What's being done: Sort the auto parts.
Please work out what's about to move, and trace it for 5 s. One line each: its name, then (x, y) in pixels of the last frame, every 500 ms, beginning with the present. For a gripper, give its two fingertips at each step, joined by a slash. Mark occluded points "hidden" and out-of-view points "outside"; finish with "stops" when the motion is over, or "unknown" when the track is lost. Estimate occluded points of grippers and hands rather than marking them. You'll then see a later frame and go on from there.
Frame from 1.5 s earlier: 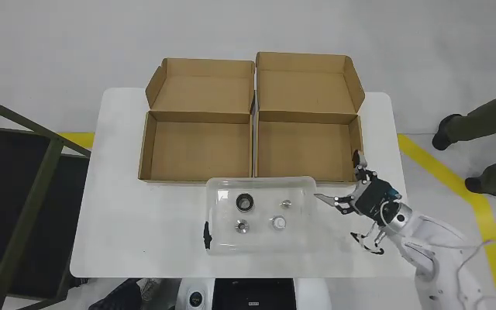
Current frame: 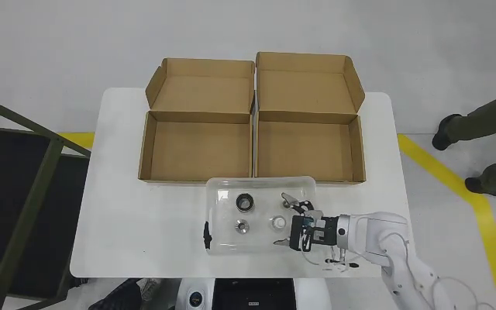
white dropper bottle: (278, 222) (278, 222) (276, 220) (273, 213) (280, 182) (301, 159) (309, 153) (298, 145) (287, 137) (280, 137) (278, 138)
robot's right gripper: (275, 246)/(282, 195) (272, 235)/(275, 207) (270, 228)/(272, 211) (266, 224)/(269, 206) (276, 186)/(282, 169) (302, 162)/(308, 147) (310, 159)/(315, 143) (291, 158)/(300, 143) (281, 139)/(291, 127) (271, 138)/(280, 128) (270, 140)/(279, 129)

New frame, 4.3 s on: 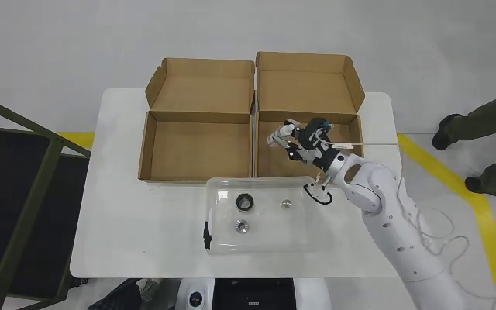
robot's right gripper: (273, 137)/(283, 126) (270, 139)/(279, 128) (266, 149)/(287, 123) (273, 156)/(303, 111) (278, 214)/(293, 155) (283, 236)/(291, 180) (284, 236)/(291, 184) (284, 228)/(288, 187) (283, 217)/(285, 192) (281, 208)/(281, 200) (270, 213)/(270, 205)

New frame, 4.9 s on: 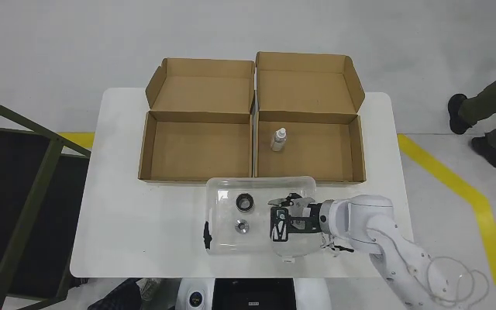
small yellowish bottle with silver cap: hidden hidden (272, 176) (291, 154) (296, 149) (300, 146) (303, 144) (305, 143) hidden hidden hidden
robot's right gripper: (271, 213)/(271, 205) (263, 207)/(264, 199) (271, 180)/(274, 171) (291, 157)/(294, 148) (296, 152)/(300, 143) (291, 148)/(295, 141) (300, 144)/(304, 138) (297, 146)/(300, 140) (298, 147)/(301, 142) (291, 158)/(304, 131) (291, 160)/(313, 115)

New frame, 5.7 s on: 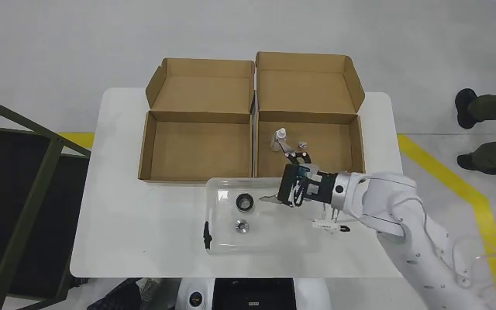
black cylindrical sleeve: (245, 202) (245, 202) (245, 202) (245, 202) (245, 202) (245, 202) (243, 201) (241, 198) (253, 188) (282, 167) (298, 156)
robot's right gripper: (261, 202)/(277, 144) (243, 221)/(253, 163) (238, 225)/(243, 174) (238, 219)/(241, 185) (241, 218)/(244, 186) (240, 215)/(243, 188) (238, 213)/(240, 191) (236, 210)/(238, 187) (247, 202)/(252, 174) (274, 182)/(282, 152) (289, 169)/(299, 140)

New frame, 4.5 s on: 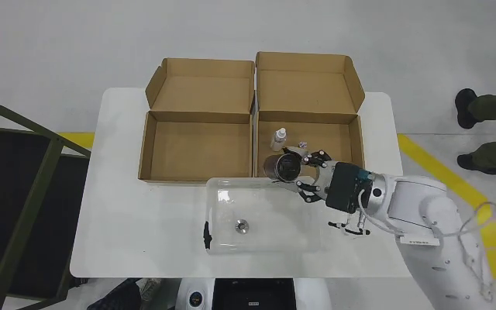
black cylindrical sleeve: (282, 167) (298, 156) (281, 155) (264, 153) (245, 145) (226, 137) (229, 136) (233, 137) (235, 138) hidden (236, 138)
robot's right gripper: (274, 182)/(282, 152) (289, 169)/(299, 140) (288, 164)/(298, 136) (251, 168)/(259, 141) (225, 165)/(232, 141) (217, 148)/(225, 127) (221, 142)/(229, 123) (224, 142)/(232, 124) (219, 153)/(234, 118) (211, 168)/(226, 115) (222, 208)/(230, 147)

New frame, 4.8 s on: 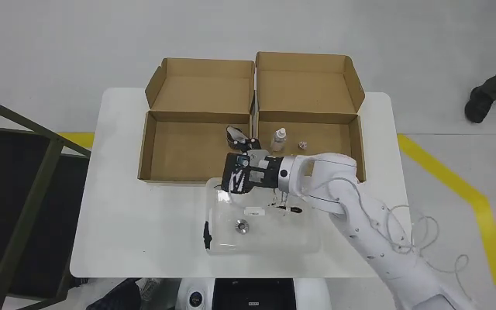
silver metal bushing: (242, 226) (242, 226) (242, 226) (242, 226) (242, 226) (242, 226) (241, 226) (238, 220) (241, 208) (251, 194) (261, 182)
robot's right gripper: (217, 191)/(228, 131) (231, 222)/(236, 162) (243, 233)/(244, 177) (248, 241)/(246, 192) (247, 243)/(244, 200) (242, 241)/(238, 206) (238, 231)/(236, 217) (234, 229)/(233, 214) (236, 215)/(237, 199) (244, 204)/(246, 185) (254, 190)/(258, 171)

